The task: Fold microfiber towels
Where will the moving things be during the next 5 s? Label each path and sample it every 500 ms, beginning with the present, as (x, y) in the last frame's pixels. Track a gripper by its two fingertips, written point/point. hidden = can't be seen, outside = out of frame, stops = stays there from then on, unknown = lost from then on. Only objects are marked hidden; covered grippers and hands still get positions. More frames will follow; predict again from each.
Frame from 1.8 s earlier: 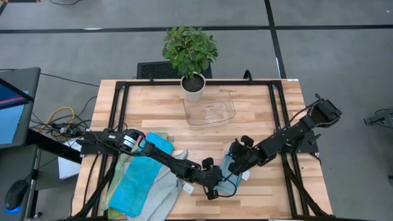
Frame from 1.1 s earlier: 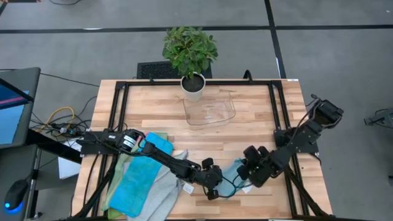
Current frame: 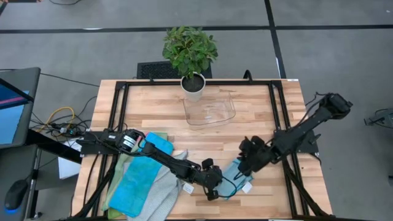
robot's right gripper: (237, 158)/(239, 154) (235, 156)/(238, 150) (234, 162)/(237, 155) (232, 163)/(235, 157) (234, 164)/(236, 160) (236, 163)/(236, 162) (238, 168)/(239, 166) (245, 164)/(246, 162) (246, 176)/(249, 171) (232, 192)/(233, 185) (224, 201)/(224, 195)

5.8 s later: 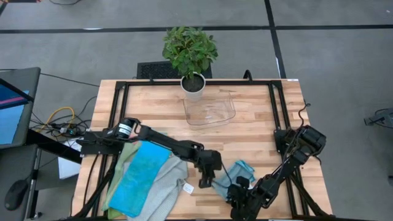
light blue microfiber towel: (235, 180) (235, 181) (235, 181) (235, 181) (235, 181) (237, 180) (233, 166) (234, 149) (251, 132) (239, 141) (227, 149)
robot's left gripper: (214, 179)/(214, 179) (214, 193)/(213, 196) (224, 185)/(222, 192) (220, 187)/(218, 193) (221, 185)/(219, 191) (220, 181)/(218, 186) (215, 154)/(213, 161) (202, 159)/(201, 167) (201, 156)/(200, 164) (197, 156)/(196, 164) (194, 156)/(193, 164)
robot's right gripper: (228, 202)/(229, 198) (231, 203)/(232, 198) (237, 205)/(237, 197) (234, 205)/(234, 197) (235, 202)/(235, 195) (235, 195)/(235, 195) (229, 162)/(229, 162) (231, 144)/(231, 144) (255, 122)/(255, 122) (237, 139)/(237, 139) (221, 148)/(221, 148)

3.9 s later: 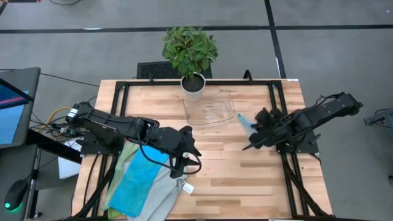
light blue microfiber towel: (253, 130) (241, 139) (229, 148) (224, 154) (223, 156) (224, 149) (225, 139) (227, 140) (229, 150) (230, 147) (229, 147)
robot's left gripper: (201, 156)/(200, 164) (198, 155)/(197, 163) (194, 156)/(194, 164) (200, 148)/(200, 161) (207, 146)/(207, 160) (208, 148)/(208, 155) (217, 132)/(217, 132) (218, 130)/(218, 130) (221, 139)/(221, 140) (226, 134)/(226, 134) (226, 134)/(226, 134)
robot's right gripper: (252, 126)/(252, 126) (244, 134)/(244, 134) (221, 147)/(221, 147) (222, 154)/(222, 154) (221, 156)/(221, 156) (221, 156)/(221, 156) (237, 139)/(238, 139) (236, 135)/(236, 135) (236, 141)/(236, 141) (239, 141)/(239, 140) (235, 147)/(239, 141)

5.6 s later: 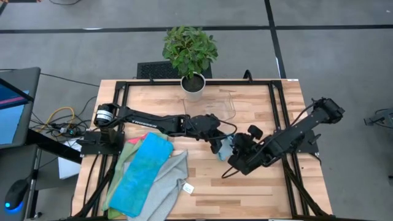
light blue microfiber towel: (228, 147) (236, 153) (240, 158) (242, 163) (244, 165) (246, 169) (247, 169) (246, 153) (245, 137) (245, 138) (245, 127)
robot's left gripper: (227, 135)/(227, 136) (228, 140)/(229, 141) (230, 142)/(230, 143) (228, 149)/(227, 152) (233, 147)/(230, 159) (241, 151)/(238, 162) (242, 154)/(239, 162) (240, 137)/(240, 137) (235, 136)/(235, 136) (243, 126)/(243, 126) (238, 124)/(238, 124)
robot's right gripper: (231, 145)/(234, 140) (237, 146)/(238, 145) (246, 156)/(247, 155) (247, 159)/(247, 158) (248, 164)/(248, 163) (250, 168)/(251, 167) (250, 168)/(250, 167) (257, 146)/(257, 145) (254, 140)/(254, 140) (260, 133)/(260, 133) (255, 128)/(256, 128)

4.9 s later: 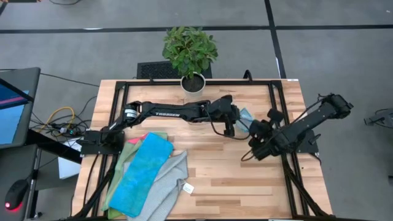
light blue microfiber towel: (245, 122) (243, 144) (239, 160) (237, 167) (237, 170) (239, 176) (240, 180) (240, 182) stops
robot's left gripper: (240, 116)/(240, 116) (228, 153)/(228, 153) (222, 172)/(222, 173) (219, 168)/(219, 169) (233, 181)/(233, 181) (230, 184)/(230, 184) (230, 192)/(230, 192) stops
robot's right gripper: (258, 123)/(258, 123) (245, 158)/(246, 157) (241, 179)/(242, 177) (241, 184)/(241, 183) (242, 187)/(242, 185) (244, 194)/(245, 190) (248, 178)/(251, 168) (237, 169)/(237, 159) (232, 171)/(230, 161) (233, 166)/(232, 159) (232, 165)/(232, 164)

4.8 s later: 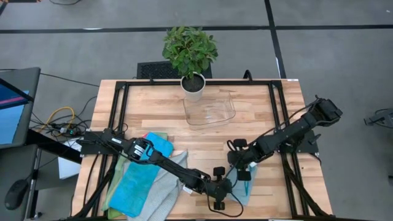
robot's left gripper: (229, 190)/(229, 190) (229, 190)/(229, 190) (229, 192)/(229, 192) (233, 200)/(233, 200) (234, 194)/(233, 200) (232, 199)/(229, 209) (235, 193)/(233, 203) (235, 191)/(233, 199) (231, 201)/(231, 202) (230, 212)/(230, 212) (230, 212)/(228, 216)
robot's right gripper: (233, 165)/(233, 163) (239, 169)/(240, 169) (246, 178)/(247, 176) (245, 182)/(248, 177) (244, 182)/(247, 178) (244, 182)/(246, 178) (243, 182)/(246, 178) (243, 182)/(246, 178) (243, 181)/(246, 178) stops

